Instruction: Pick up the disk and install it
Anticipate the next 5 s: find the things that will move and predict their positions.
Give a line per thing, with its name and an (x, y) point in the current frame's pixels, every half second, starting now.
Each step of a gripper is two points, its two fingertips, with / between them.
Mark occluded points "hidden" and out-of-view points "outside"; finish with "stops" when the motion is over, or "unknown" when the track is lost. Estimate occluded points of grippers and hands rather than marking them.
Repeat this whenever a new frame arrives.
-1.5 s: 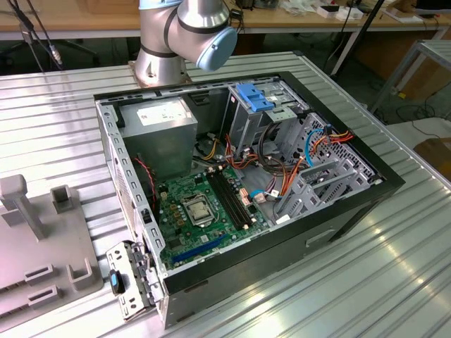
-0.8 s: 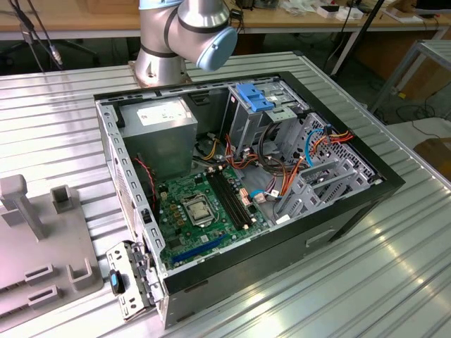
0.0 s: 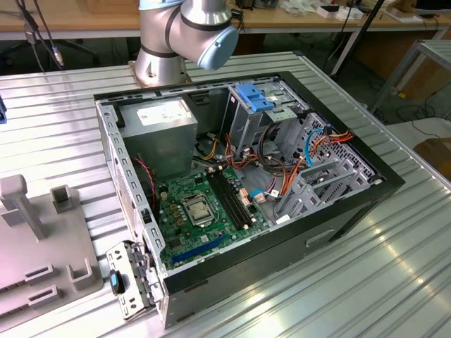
hard disk in blue caddy: (1, 106) (2, 90) (3, 74) (6, 67) (12, 63) (21, 61) (46, 59) (66, 58) (103, 56) (133, 55) (156, 55)
gripper: outside outside outside outside outside outside outside (36, 19)/(40, 31) (74, 20)/(79, 31) (106, 20)/(112, 30) (134, 20)/(141, 30)

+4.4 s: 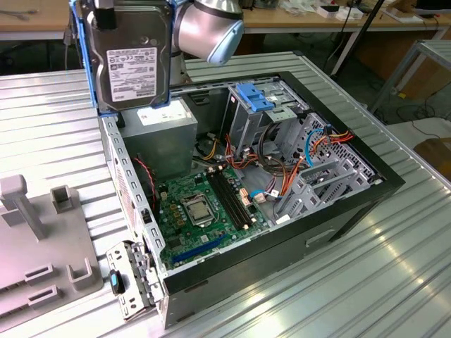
hard disk in blue caddy: (128, 56) (152, 55) (174, 54) (195, 54) (210, 57) (216, 66) (222, 75) (227, 80) (231, 82) stops
gripper: (99, 20)/(105, 30) (127, 20)/(134, 30) (154, 20)/(162, 30) (181, 21)/(190, 30) (191, 24)/(200, 33) (200, 36)/(209, 46) (205, 44)/(214, 54) (211, 48)/(220, 59) (215, 52)/(225, 63) stops

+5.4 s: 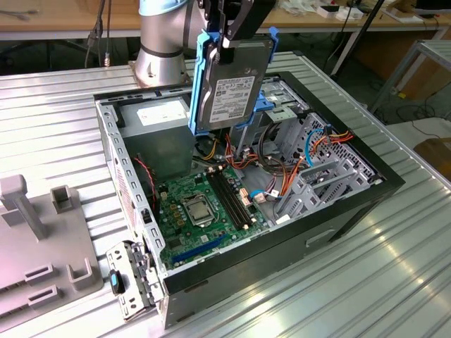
hard disk in blue caddy: (231, 82) (234, 82) (239, 82) (241, 82) (243, 82) (245, 82) (247, 82) (250, 85) (254, 89) (261, 90) (267, 92)
gripper: (215, 52)/(225, 63) (219, 52)/(229, 62) (225, 51)/(235, 62) (227, 51)/(237, 62) (228, 48)/(238, 59) (229, 46)/(239, 57) (233, 50)/(243, 61) (237, 54)/(247, 65) (242, 57)/(253, 68) (250, 57)/(261, 68) (254, 60)/(266, 71)

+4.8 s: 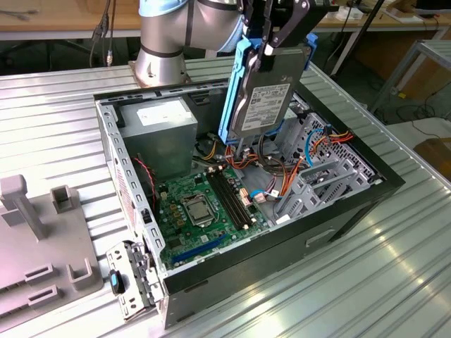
hard disk in blue caddy: (265, 91) (271, 93) (276, 96) (283, 98) (290, 100) (297, 103) (303, 105) (309, 105) (315, 105) (321, 104) (328, 105)
gripper: (253, 59)/(264, 70) (258, 62)/(270, 74) (265, 64)/(277, 76) (273, 65)/(285, 77) (282, 71)/(294, 83) (288, 71)/(301, 83) (295, 72)/(308, 85) (300, 73)/(313, 85) (308, 72)/(321, 84) (316, 72)/(329, 84) (323, 74)/(337, 86)

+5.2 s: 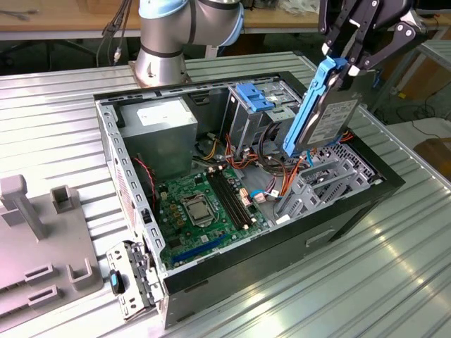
hard disk in blue caddy: (330, 106) (333, 108) (335, 110) (337, 113) (340, 116) (344, 121) (349, 125) (349, 128) (349, 130) (349, 132) (349, 134)
gripper: (326, 75)/(339, 86) (333, 75)/(347, 87) (340, 80)/(354, 92) (338, 81)/(353, 93) (341, 87)/(355, 99) (351, 92)/(366, 105) (352, 95)/(367, 107) (351, 99)/(366, 112) (352, 101)/(367, 114) (352, 103)/(366, 115) (351, 105)/(365, 117)

